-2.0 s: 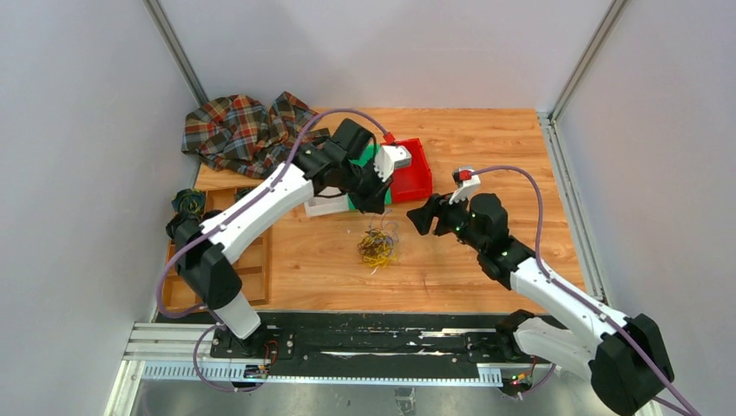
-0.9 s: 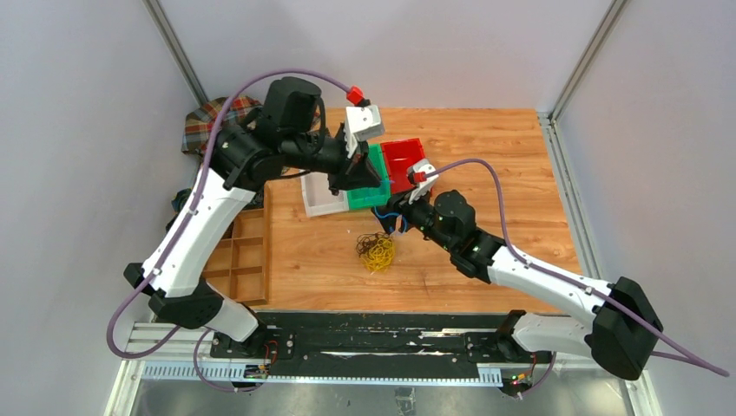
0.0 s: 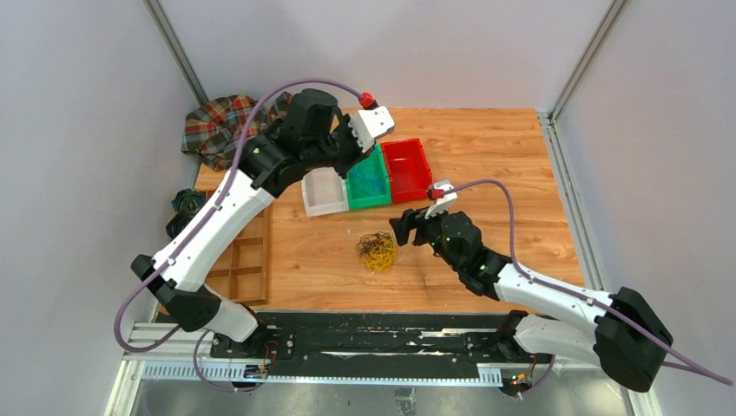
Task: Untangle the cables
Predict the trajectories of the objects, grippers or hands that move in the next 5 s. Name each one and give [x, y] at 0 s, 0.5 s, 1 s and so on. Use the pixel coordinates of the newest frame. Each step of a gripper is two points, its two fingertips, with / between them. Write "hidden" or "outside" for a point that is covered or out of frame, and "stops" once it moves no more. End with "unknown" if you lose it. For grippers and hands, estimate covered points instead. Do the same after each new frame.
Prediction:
robot's left gripper: [369, 154]/[369, 154] [368, 146]/[368, 146] [366, 151]/[366, 151] [366, 169]/[366, 169] [366, 164]/[375, 175] [363, 165]/[378, 188] [356, 225]/[363, 244] [359, 236]/[371, 247] [369, 238]/[369, 239] [373, 207]/[373, 207] [372, 198]/[372, 198]
robot's right gripper: [392, 218]/[416, 209] [408, 214]/[434, 210] [413, 210]/[440, 207] [413, 210]/[439, 207] [411, 211]/[436, 207] [413, 207]/[438, 203] [412, 209]/[436, 205] [413, 210]/[435, 207] [413, 211]/[434, 207] [389, 218]/[412, 207] [372, 209]/[394, 196]

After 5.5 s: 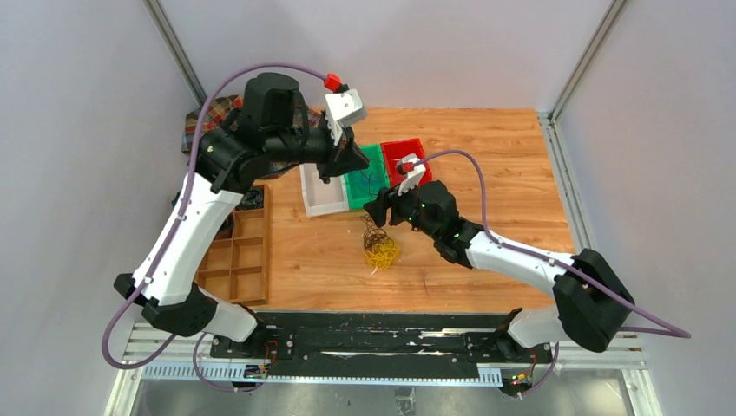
brown cable: [373, 230] [356, 189] [338, 149] [323, 125] [316, 123] [323, 161] [340, 210] [348, 242] [348, 250] [348, 247] [346, 237]
brown cable: [375, 238] [379, 240] [383, 242] [390, 244] [393, 245] [378, 244] [378, 246] [379, 247] [382, 248] [379, 245] [368, 232]
robot's left gripper: [369, 164]/[369, 164] [349, 107]/[349, 107] [278, 23]/[278, 23] outside outside outside [300, 118]/[300, 118] [322, 201]/[329, 231] [360, 224]/[362, 249] [365, 231]/[366, 234] [362, 216]/[362, 216]
robot's right gripper: [364, 205]/[382, 195] [360, 221]/[376, 213] [372, 238]/[385, 233] [387, 244]/[388, 244] [392, 248]/[397, 246] [371, 221]/[385, 214] [369, 234]/[381, 227] [386, 226]/[399, 221] [402, 222]/[413, 219] [398, 221]/[412, 218] [371, 236]/[386, 227]

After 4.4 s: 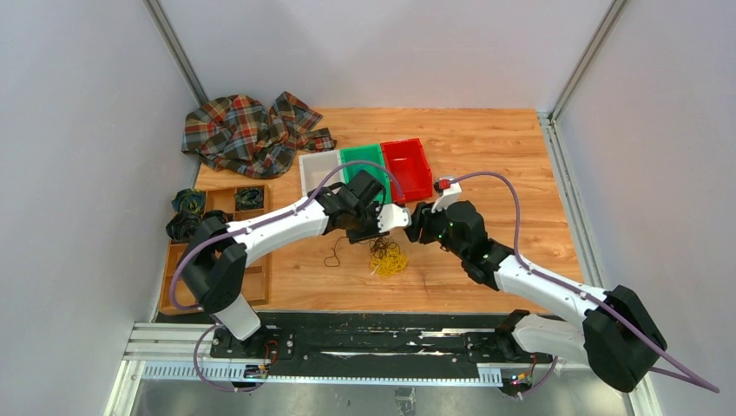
brown cable: [348, 248] [346, 237] [343, 236] [332, 248] [343, 215] [340, 219] [333, 229] [330, 234] [330, 227] [322, 210] [326, 181]
brown cable: [381, 247] [368, 232] [365, 226] [370, 227] [370, 221] [356, 226] [351, 237] [354, 244] stops
robot's left gripper: [366, 229]/[367, 237] [362, 217]/[362, 217] [352, 219]/[352, 219] [326, 198]/[326, 198] [319, 189]/[319, 189] [326, 191]/[326, 191] [334, 198]/[334, 198] [335, 200]/[335, 200] [330, 198]/[330, 198] [315, 165]/[315, 165] [323, 132]/[323, 132]
robot's right gripper: [401, 220]/[413, 217] [375, 234]/[390, 225] [366, 222]/[375, 217] [394, 234]/[398, 233] [418, 222]/[420, 222] [403, 218]/[422, 210] [363, 226]/[378, 210] [338, 216]/[353, 200] [348, 207]/[360, 198] [373, 237]/[384, 231] [383, 228]/[395, 222]

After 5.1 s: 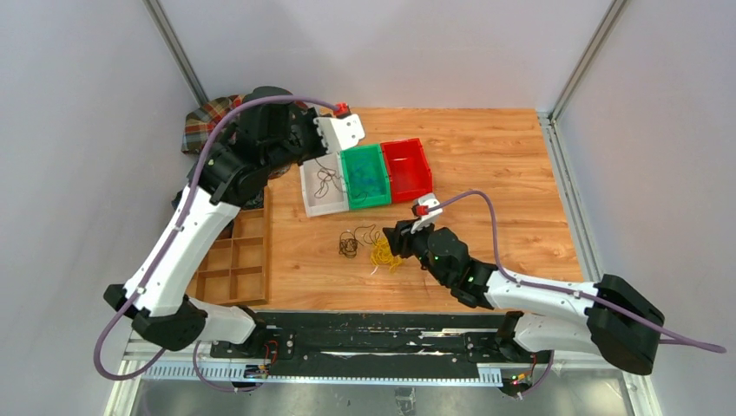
brown cable: [327, 178] [322, 170] [319, 169] [343, 171] [329, 171] [324, 170] [319, 175] [320, 177] [325, 181] stops
robot's left gripper: [322, 129]/[322, 129] [318, 120]/[318, 120] [315, 121]/[315, 121] [332, 117]/[332, 117] [315, 125]/[315, 125] [297, 133]/[297, 133] [286, 137]/[286, 137] [325, 140]/[325, 140] [317, 162]/[317, 162] [326, 171]/[326, 171] [310, 152]/[326, 179]
robot's right gripper: [384, 227]/[397, 221] [402, 221]/[415, 217] [404, 222]/[416, 219] [404, 223]/[415, 219] [408, 221]/[419, 218] [409, 225]/[420, 222] [407, 228]/[418, 225] [409, 226]/[419, 223] stops

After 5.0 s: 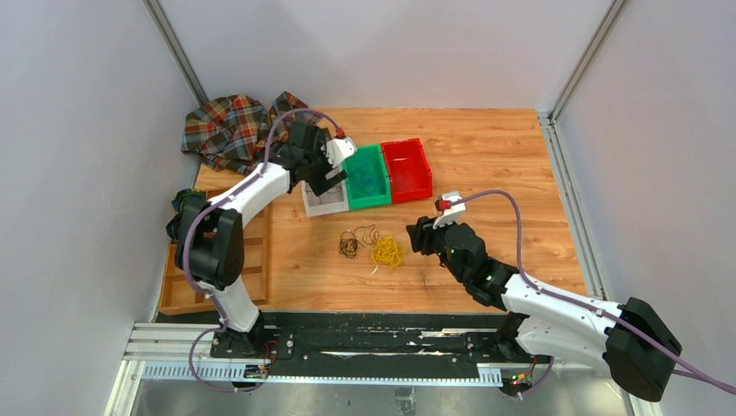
brown cable: [358, 240] [357, 241] [356, 241] [354, 241] [349, 237] [345, 234] [344, 232] [343, 230] [344, 223] [335, 205] [329, 194]
robot's left gripper: [311, 158]/[328, 183] [309, 158]/[324, 185] [315, 202]/[326, 229] [319, 212]/[331, 237] [320, 217]/[332, 237] [335, 225]/[338, 233] [335, 224]/[339, 237] [339, 228]/[339, 229] [324, 209]/[324, 209] [315, 183]/[315, 183] [297, 141]/[297, 141]
robot's right gripper: [408, 225]/[422, 221] [379, 224]/[395, 216] [354, 243]/[367, 233] [352, 246]/[360, 241] [353, 239]/[354, 239] [350, 233]/[350, 232] [348, 232]/[349, 232] [348, 231]/[348, 231] [368, 227]/[368, 226] [378, 223]/[380, 222] [373, 217]/[383, 212]

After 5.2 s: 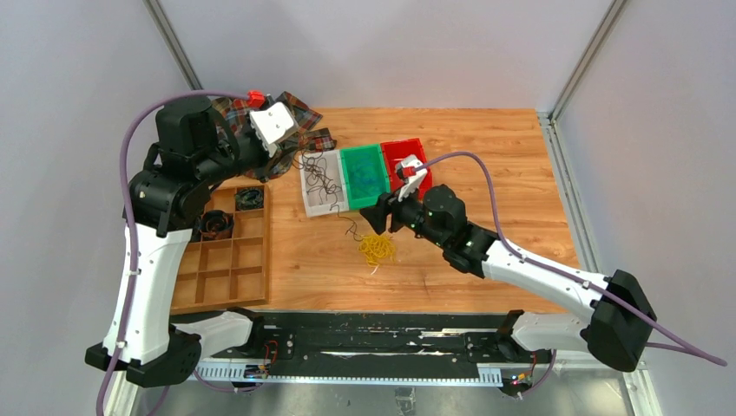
brown cable: [328, 192] [325, 191] [326, 195] [330, 198] [331, 197] [339, 199] [341, 203] [334, 214] [328, 215] [321, 207] [322, 206]
robot's left gripper: [298, 145]/[298, 145] [300, 153]/[300, 153] [300, 167]/[300, 167] [295, 189]/[295, 189] [293, 189]/[293, 189] [293, 191]/[294, 193] [300, 185]/[313, 211] [320, 196]/[325, 214] [315, 200]/[315, 200] [305, 188]/[305, 188] [306, 189]/[306, 189]
robot's right gripper: [360, 210]/[377, 199] [321, 201]/[337, 183] [331, 188]/[332, 188] [357, 191]/[358, 191] [359, 197]/[360, 197] [363, 193]/[363, 193] [353, 195]/[354, 194] [332, 208]/[332, 208] [327, 209]/[328, 209] [336, 214]/[338, 211] [331, 208]/[349, 186]

